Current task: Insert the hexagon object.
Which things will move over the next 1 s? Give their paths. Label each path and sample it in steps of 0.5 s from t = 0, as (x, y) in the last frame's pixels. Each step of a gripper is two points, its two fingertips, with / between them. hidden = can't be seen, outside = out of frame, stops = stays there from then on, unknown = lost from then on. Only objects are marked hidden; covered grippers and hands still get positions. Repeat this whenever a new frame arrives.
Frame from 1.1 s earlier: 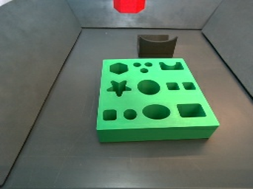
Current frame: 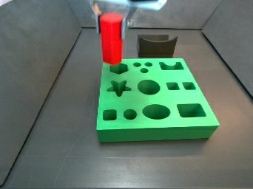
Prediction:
red hexagonal peg: (111, 39) (117, 51) (123, 61)
robot gripper: (99, 34)/(123, 39) (105, 45)/(128, 51) (111, 56)/(134, 61)

